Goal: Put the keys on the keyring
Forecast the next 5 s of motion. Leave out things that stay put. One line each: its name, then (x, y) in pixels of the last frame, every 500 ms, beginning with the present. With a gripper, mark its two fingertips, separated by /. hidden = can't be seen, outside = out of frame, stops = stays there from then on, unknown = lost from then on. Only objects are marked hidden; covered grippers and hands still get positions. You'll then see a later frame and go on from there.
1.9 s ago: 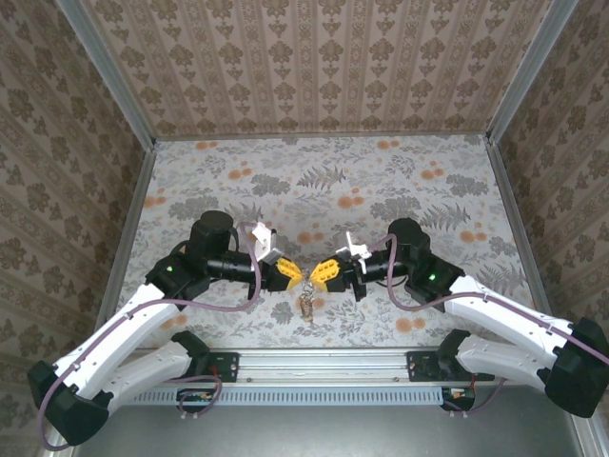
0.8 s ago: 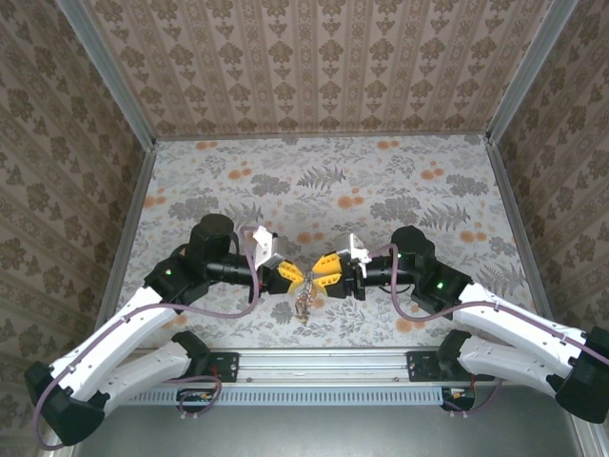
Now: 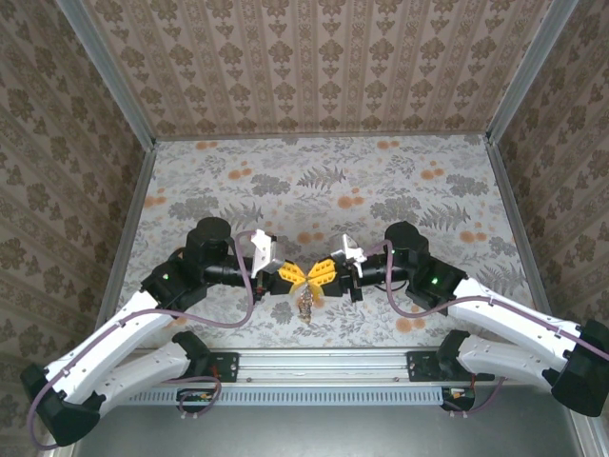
key with yellow tag: (297, 285) (299, 286) (309, 288) (304, 289) (300, 290) (299, 290) (302, 288) (305, 286) stops

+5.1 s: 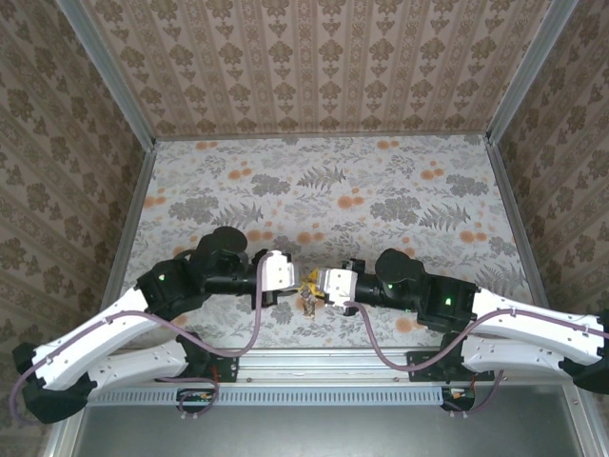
key with yellow tag: (305, 285) (302, 287) (298, 285) (297, 284) (297, 284) (296, 284) (296, 284) (299, 281) (303, 276) (296, 283) (293, 287)
robot's left gripper: (304, 282)/(304, 282) (304, 282)/(304, 282) (304, 281)/(304, 281) (305, 279)/(305, 280) (304, 278)/(304, 279) (303, 279)/(303, 279) (303, 280)/(303, 281) (301, 270)/(301, 279) (303, 272)/(303, 272) (299, 279)/(299, 280) (302, 282)/(302, 283)
robot's right gripper: (309, 283)/(310, 277) (311, 282)/(311, 278) (309, 280)/(309, 279) (308, 282)/(310, 273) (322, 277)/(325, 263) (316, 285)/(318, 271) (311, 284)/(312, 274) (307, 273)/(307, 272) (309, 271)/(309, 270) (311, 281)/(311, 271) (310, 284)/(310, 281)

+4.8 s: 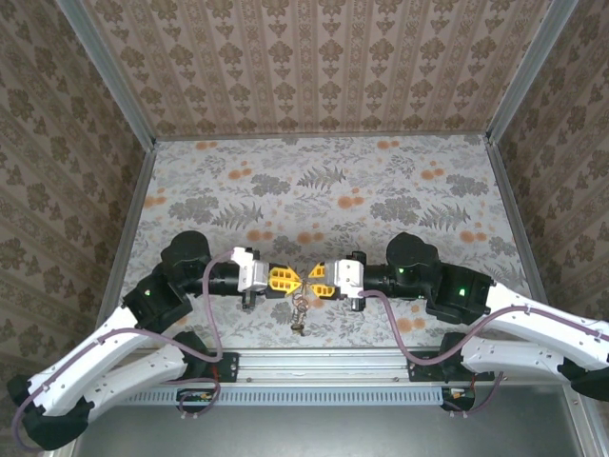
metal keyring holder with rings: (300, 304) (303, 295) (302, 297) (303, 298) (303, 298) (303, 294) (302, 291) (292, 289) (298, 287) stops
key with yellow tag: (293, 288) (294, 285) (293, 284) (291, 283) (291, 282) (290, 281) (289, 280) stops
key with yellow tag: (304, 288) (306, 291) (306, 288) (305, 286) (303, 284) (304, 278) (306, 274) (305, 271) (303, 272) (303, 275) (305, 281)
robot's left gripper: (300, 283)/(300, 283) (302, 280)/(302, 280) (299, 279)/(299, 279) (299, 279)/(299, 279) (299, 279)/(299, 279) (298, 277)/(298, 278) (296, 276)/(296, 277) (296, 269)/(296, 269) (298, 267)/(298, 267) (297, 264)/(297, 264) (295, 269)/(295, 269)
robot's right gripper: (310, 285)/(310, 276) (308, 283)/(308, 282) (311, 289)/(312, 272) (312, 288)/(312, 268) (307, 277)/(307, 273) (303, 270)/(303, 263) (299, 268)/(300, 262) (300, 271)/(301, 266) (303, 277)/(305, 262) (320, 284)/(324, 253) (313, 290)/(313, 261)

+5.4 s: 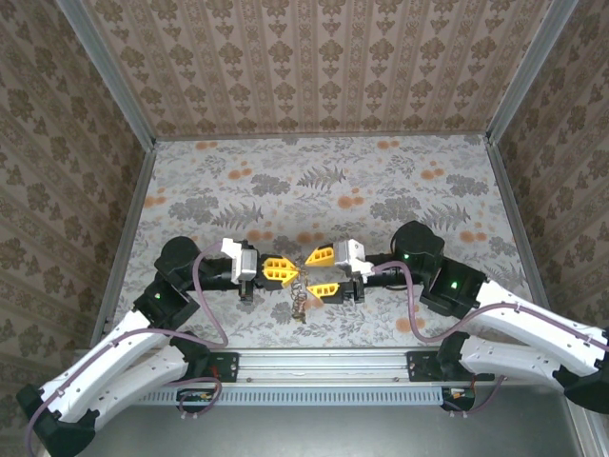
metal keyring holder with rings: (299, 293) (301, 293) (304, 293) (305, 290) (306, 286) (307, 283) (305, 284) (307, 284) (307, 291) stops
key with yellow tag: (290, 277) (290, 279) (293, 277) (297, 273) (301, 270) (305, 267) (303, 269) (303, 269) (300, 273) stops
key with yellow tag: (311, 288) (311, 272) (310, 276) (311, 273) (312, 271) (313, 269) (311, 270) (312, 269) (315, 270) stops
robot's left gripper: (297, 272)/(297, 272) (297, 274)/(297, 274) (302, 272)/(302, 273) (300, 262)/(301, 279) (290, 248)/(294, 264) (301, 250)/(304, 262) (304, 257)/(306, 269) (305, 263)/(305, 264) (304, 269)/(304, 269) stops
robot's right gripper: (307, 288)/(306, 265) (301, 280)/(300, 269) (305, 273)/(305, 272) (307, 270)/(307, 269) (310, 265)/(310, 265) (311, 266)/(311, 265) (308, 264)/(308, 264) (308, 265)/(308, 264) (307, 271)/(307, 265) (308, 278)/(308, 271) (309, 278)/(309, 271)

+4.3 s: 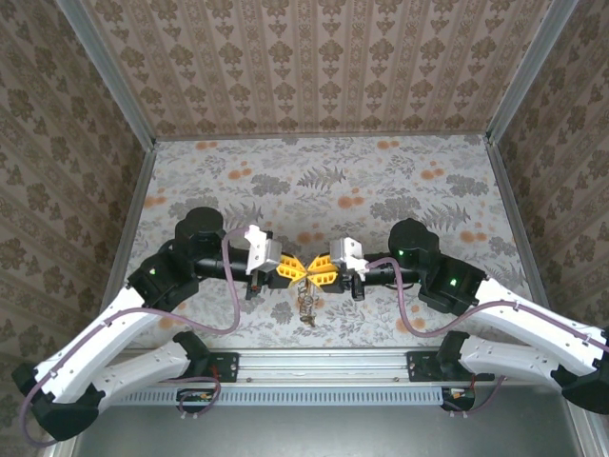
metal keyring holder with rings: (306, 298) (308, 294) (310, 289) (311, 285) (309, 283) (306, 283) (302, 284) (307, 291) (294, 289) (285, 289) (286, 287)
key with yellow tag: (298, 278) (301, 276) (305, 275) (308, 273) (308, 270) (305, 271) (298, 271) (301, 273) stops
key with yellow tag: (319, 271) (318, 272) (317, 273) (316, 273) (315, 272) (314, 271) (318, 267) (318, 268) (307, 276) (305, 278) (302, 281)
robot's left gripper: (305, 274)/(305, 275) (306, 272)/(306, 273) (308, 270)/(308, 271) (306, 253)/(307, 267) (307, 258)/(307, 272) (312, 265)/(312, 266) (304, 266)/(304, 266) stops
robot's right gripper: (308, 277)/(308, 270) (308, 278)/(308, 270) (311, 272)/(311, 271) (314, 266)/(314, 265) (314, 266)/(314, 265) (314, 267)/(314, 266) (312, 271)/(314, 261) (312, 270)/(312, 268) (310, 271)/(310, 270) (307, 272)/(307, 271) (304, 276)/(304, 275)

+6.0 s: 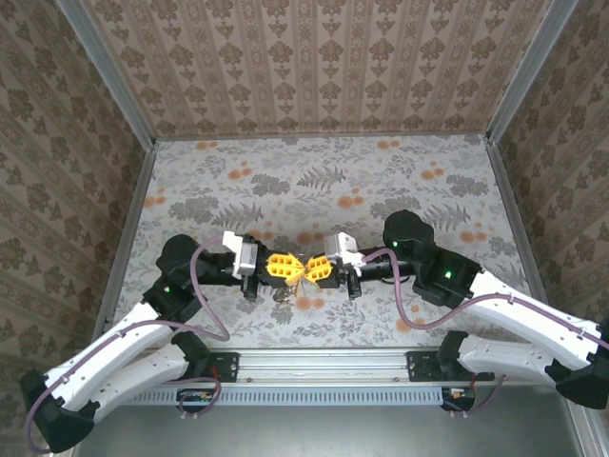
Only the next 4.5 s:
metal keyring holder with rings: (286, 285) (281, 289) (284, 292) (291, 293) (309, 289) (313, 293) (300, 291) (285, 281) (305, 269) (298, 265)
key with yellow tag: (295, 276) (294, 277) (295, 277) (295, 276) (295, 276) (295, 277) (293, 274) (287, 261) (294, 252) (292, 246)
key with yellow tag: (297, 287) (298, 289) (301, 286) (305, 282) (313, 281) (312, 282) (304, 280) (294, 266) (303, 256) (301, 252)
robot's left gripper: (303, 270)/(303, 271) (304, 271)/(304, 271) (302, 270)/(302, 271) (303, 271)/(303, 271) (303, 271)/(303, 271) (303, 272)/(303, 272) (302, 271)/(302, 271) (293, 253)/(293, 253) (298, 247)/(298, 248) (294, 236)/(294, 236)
robot's right gripper: (302, 275)/(302, 274) (297, 276)/(297, 275) (309, 282)/(309, 264) (312, 276)/(313, 261) (305, 273)/(305, 269) (302, 273)/(302, 272) (310, 279)/(309, 275) (327, 271)/(340, 241) (350, 244)/(374, 224) (348, 243)/(377, 222)

